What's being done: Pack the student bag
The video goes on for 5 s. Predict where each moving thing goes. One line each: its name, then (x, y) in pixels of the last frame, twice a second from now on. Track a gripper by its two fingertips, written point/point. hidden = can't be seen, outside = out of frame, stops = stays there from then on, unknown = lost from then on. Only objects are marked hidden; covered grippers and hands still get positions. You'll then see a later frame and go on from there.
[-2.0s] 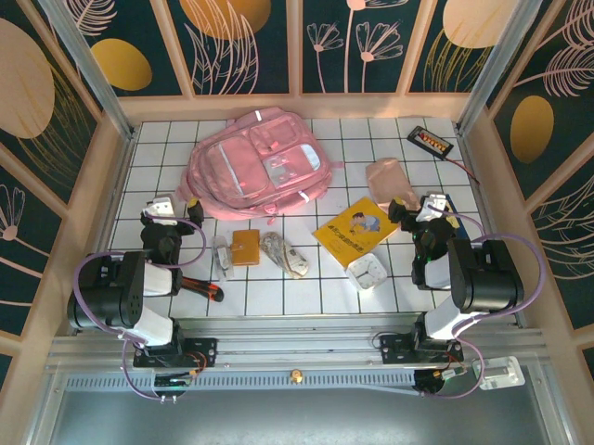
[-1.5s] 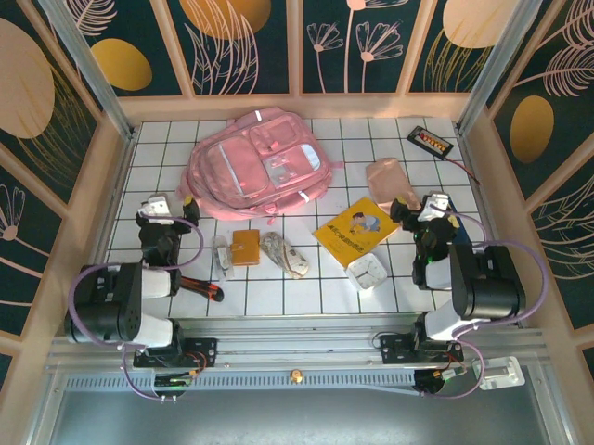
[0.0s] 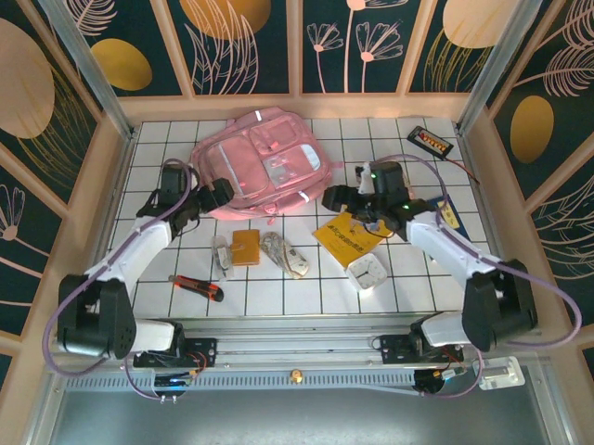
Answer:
pink backpack: (257, 165) (257, 165) (258, 164) (262, 160) (266, 157) (265, 153) (266, 150) (269, 146) stops
robot's left gripper: (200, 202)/(227, 189) (206, 177)/(227, 168) (213, 177)/(230, 170) (225, 177)/(225, 177) (236, 145)/(236, 145) (239, 132)/(239, 131) (243, 123)/(243, 123) (249, 115)/(249, 115) stops
robot's right gripper: (324, 200)/(344, 207) (309, 207)/(329, 213) (308, 205)/(329, 211) (307, 205)/(327, 211) (305, 204)/(325, 207) (297, 198)/(312, 197) (299, 199)/(309, 197) (299, 200)/(304, 199) stops

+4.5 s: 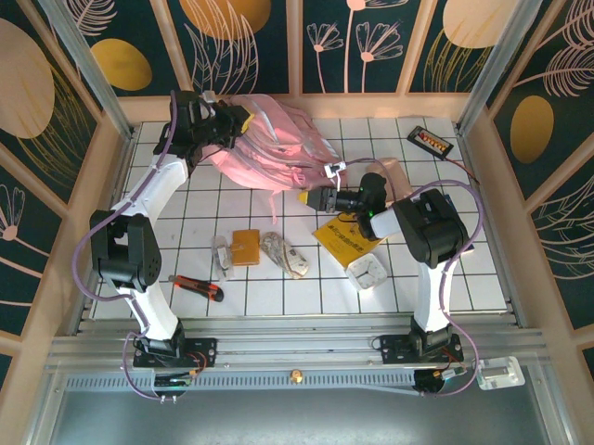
pink backpack: (270, 146) (270, 146) (272, 149) (277, 153) (278, 157) (268, 160) (257, 170) (261, 176) (266, 174) (276, 175) (277, 175)
robot's left gripper: (251, 115)/(251, 115) (251, 115)/(251, 114) (256, 119)/(256, 119) (268, 127)/(268, 127) (268, 139)/(268, 139) (255, 141)/(255, 141) (241, 161)/(241, 161) (256, 162)/(256, 162) (261, 164)/(270, 152) (250, 156)/(283, 169) (271, 164)/(287, 190)
robot's right gripper: (299, 197)/(300, 196) (299, 197)/(300, 197) (299, 202)/(299, 202) (294, 202)/(294, 202) (294, 197)/(294, 197) (283, 192)/(283, 192) (296, 179)/(297, 179) (288, 202)/(288, 202) (295, 208)/(296, 208) (310, 204)/(310, 204) (310, 204)/(310, 204)

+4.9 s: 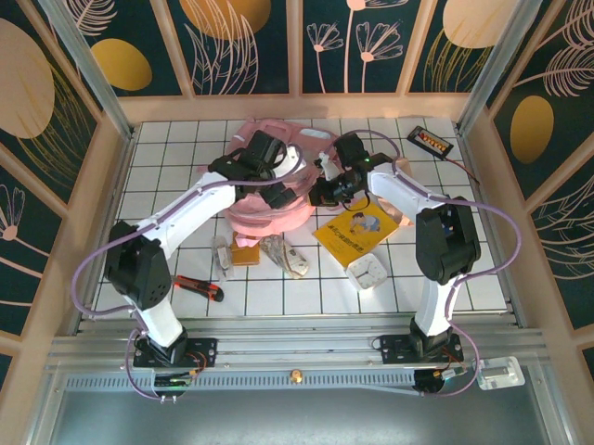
robot's left gripper: (269, 167)/(287, 193) (276, 166)/(289, 191) (284, 176)/(287, 182) (289, 169)/(289, 170) (289, 161)/(289, 161) (290, 162)/(290, 162) (290, 160)/(290, 160) (289, 156)/(289, 156) (277, 147)/(277, 147) (273, 143)/(273, 143) (276, 136)/(307, 148)
robot's right gripper: (310, 204)/(310, 204) (310, 204)/(310, 204) (312, 203)/(312, 203) (312, 204)/(312, 204) (310, 205)/(310, 205) (307, 207)/(310, 207) (309, 209)/(310, 209) (302, 212)/(302, 212) (284, 210)/(284, 210) (295, 203)/(295, 203) (330, 192)/(330, 192)

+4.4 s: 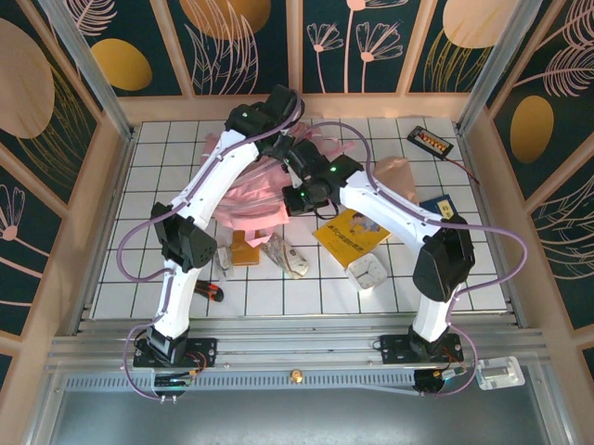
pink backpack: (270, 173) (273, 176) (277, 179) (278, 181) stops
robot's left gripper: (272, 145)/(272, 146) (278, 137)/(298, 145) (279, 173)/(306, 191) (297, 177)/(305, 183) (305, 175)/(307, 176) (317, 154)/(321, 156) (284, 194)/(300, 204) (286, 179)/(302, 191) (288, 186)/(303, 200) (300, 192)/(300, 192) (305, 177)/(305, 177)
robot's right gripper: (291, 207)/(291, 207) (322, 196)/(322, 196) (332, 184)/(332, 184) (332, 185)/(332, 185) (332, 184)/(332, 184) (324, 195)/(324, 194) (327, 193)/(327, 193) stops

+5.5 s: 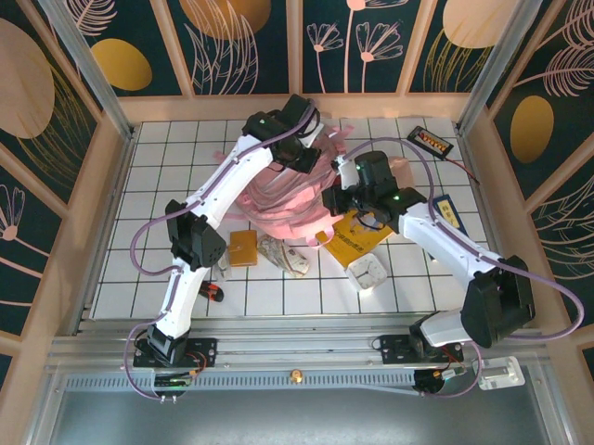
pink backpack: (290, 181) (290, 181) (298, 181) (300, 182) (300, 182) (299, 182) (301, 181) (309, 178) stops
robot's left gripper: (308, 165)/(308, 165) (307, 163)/(307, 163) (313, 159)/(313, 159) (313, 157)/(313, 157) (314, 157)/(314, 157) (314, 159)/(314, 159) (315, 154)/(315, 154) (318, 148)/(318, 148) (313, 146)/(313, 146) (326, 144)/(326, 144) (310, 141)/(310, 141)
robot's right gripper: (322, 197)/(322, 197) (310, 203)/(310, 203) (293, 210)/(293, 210) (341, 184)/(356, 186) (337, 200)/(350, 200) (331, 210)/(339, 208) (330, 205)/(330, 205) (304, 205)/(305, 205) (277, 204)/(278, 204) (319, 190)/(319, 190) (305, 196)/(305, 196)

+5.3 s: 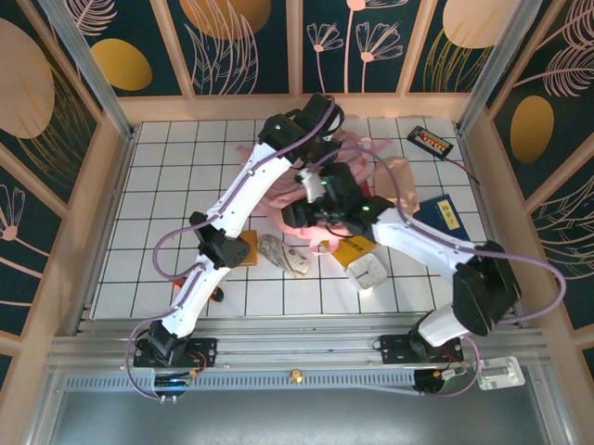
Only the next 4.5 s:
pink backpack: (313, 185) (324, 185) stops
robot's left gripper: (326, 153)/(326, 153) (333, 151)/(333, 151) (332, 151)/(332, 151) (332, 151)/(332, 151) (329, 150)/(339, 154) (293, 137)/(329, 148) (257, 198)/(290, 201) (297, 213)/(316, 215) (306, 208)/(322, 211) (309, 211)/(319, 215)
robot's right gripper: (282, 213)/(294, 208) (315, 202)/(327, 201) (325, 195)/(340, 199) (336, 192)/(353, 199) (330, 184)/(332, 185) (330, 173)/(331, 174) (332, 171)/(332, 171) stops

